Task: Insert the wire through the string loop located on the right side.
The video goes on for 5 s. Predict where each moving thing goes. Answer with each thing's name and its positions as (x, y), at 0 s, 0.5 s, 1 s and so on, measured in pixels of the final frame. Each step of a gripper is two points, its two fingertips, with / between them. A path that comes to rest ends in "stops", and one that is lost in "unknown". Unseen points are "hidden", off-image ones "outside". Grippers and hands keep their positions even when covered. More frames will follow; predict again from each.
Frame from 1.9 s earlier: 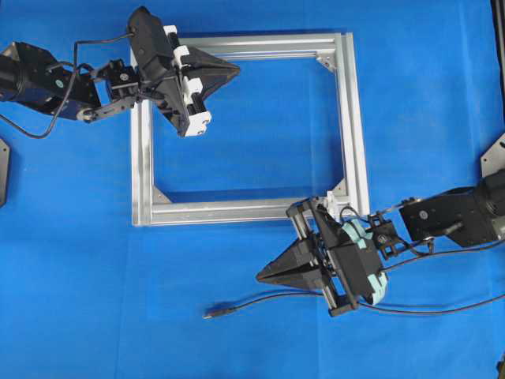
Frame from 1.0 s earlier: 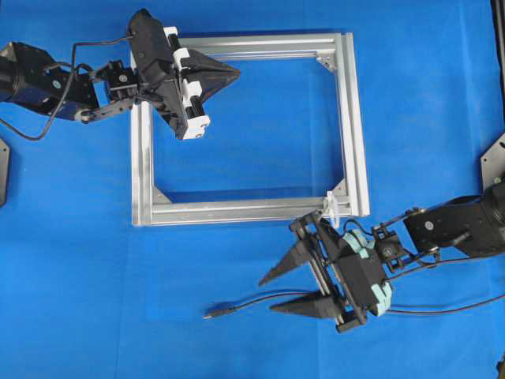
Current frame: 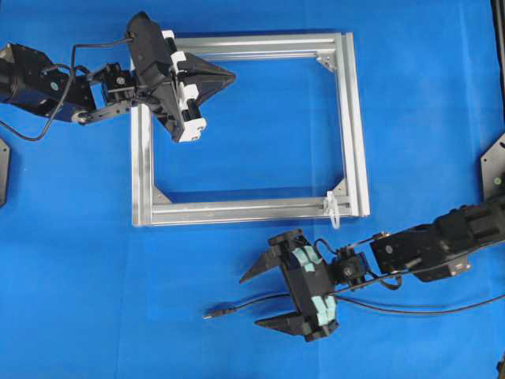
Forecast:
black wire with plug: (353, 302) (353, 302) (353, 301) (353, 300) (354, 299) (354, 299) (354, 299) (356, 298) (368, 291) (396, 275) (423, 259)
robot's right gripper: (249, 329)/(236, 281) (243, 324)/(233, 287) (238, 307)/(238, 306) (237, 309)/(237, 308) (242, 309)/(241, 308) (243, 309)/(242, 308) (243, 309)/(242, 308) (242, 309)/(242, 307) (265, 306)/(265, 305) (334, 290)/(333, 289) (387, 276)/(386, 275)

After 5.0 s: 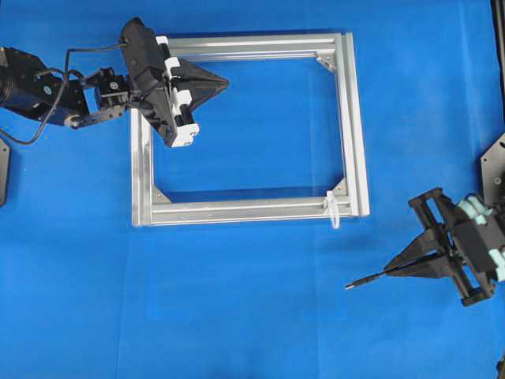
black wire with plug: (423, 260) (424, 236) (425, 214) (424, 206) (424, 205) (424, 205) (424, 205) (423, 206) (415, 212) (402, 210) (402, 210)
robot's left gripper: (222, 85)/(223, 88) (222, 85)/(223, 88) (222, 85)/(223, 88) (222, 86)/(223, 89) (222, 86)/(223, 89) (222, 86)/(223, 89) (222, 86)/(223, 89) (222, 86)/(223, 89) (222, 86)/(223, 89) (224, 91)/(225, 94) (232, 134)/(233, 138)
robot's right gripper: (386, 276)/(386, 275) (388, 259)/(388, 258) (387, 219)/(387, 217) (385, 210)/(384, 209) (385, 210)/(384, 209) (384, 210)/(384, 208) (384, 210)/(384, 209) (384, 210)/(384, 209) (366, 212)/(366, 211) (335, 205)/(334, 204) (334, 205)/(334, 204)

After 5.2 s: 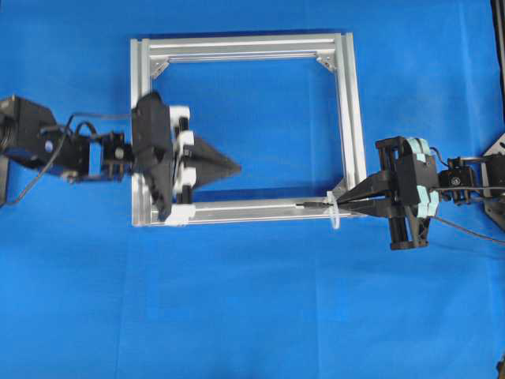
robot's left gripper: (233, 169)/(233, 173) (247, 207)/(247, 211) (318, 202)/(318, 206) (316, 198)/(317, 213) (315, 179)/(318, 232) (305, 186)/(309, 236) (306, 187)/(309, 237) (306, 187)/(309, 237) (305, 187)/(308, 237) (313, 206)/(313, 214) (312, 207)/(313, 215)

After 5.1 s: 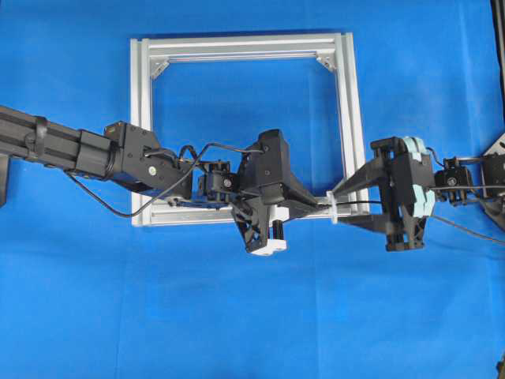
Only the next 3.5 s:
black wire with plug: (402, 208) (387, 211) (372, 214) (342, 215) (311, 217) (318, 213) (326, 212) (326, 212)
robot's left gripper: (312, 207)/(313, 214) (312, 207)/(313, 214) (251, 197)/(251, 205) (153, 198)/(152, 206) (120, 197)/(119, 205) (121, 177)/(115, 226) (124, 178)/(118, 226) (121, 165)/(113, 216)
robot's right gripper: (330, 220)/(328, 191) (336, 231)/(333, 178) (336, 231)/(333, 178) (336, 231)/(333, 178) (337, 231)/(334, 178) (336, 232)/(333, 178) (341, 231)/(338, 176) (352, 225)/(346, 166)

